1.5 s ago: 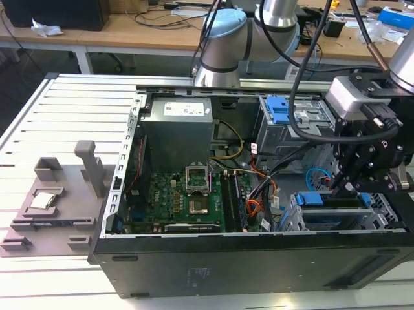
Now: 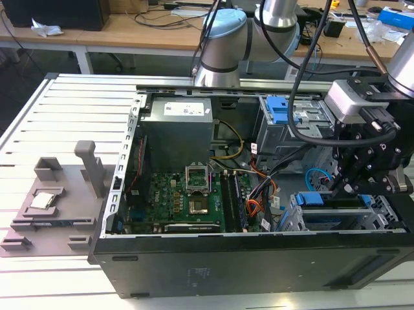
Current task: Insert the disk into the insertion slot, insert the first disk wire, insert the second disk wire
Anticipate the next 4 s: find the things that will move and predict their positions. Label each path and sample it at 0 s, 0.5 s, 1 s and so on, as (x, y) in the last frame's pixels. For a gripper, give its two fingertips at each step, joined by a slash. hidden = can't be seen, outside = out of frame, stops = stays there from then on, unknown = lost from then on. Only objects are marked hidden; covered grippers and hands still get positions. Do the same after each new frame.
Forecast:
gripper: (334, 189)/(336, 192) (334, 188)/(336, 191) (334, 189)/(336, 192) (334, 189)/(336, 192) (332, 190)/(334, 194) (331, 191)/(333, 195) (332, 187)/(336, 195) (339, 175)/(344, 182) (349, 165)/(349, 166)

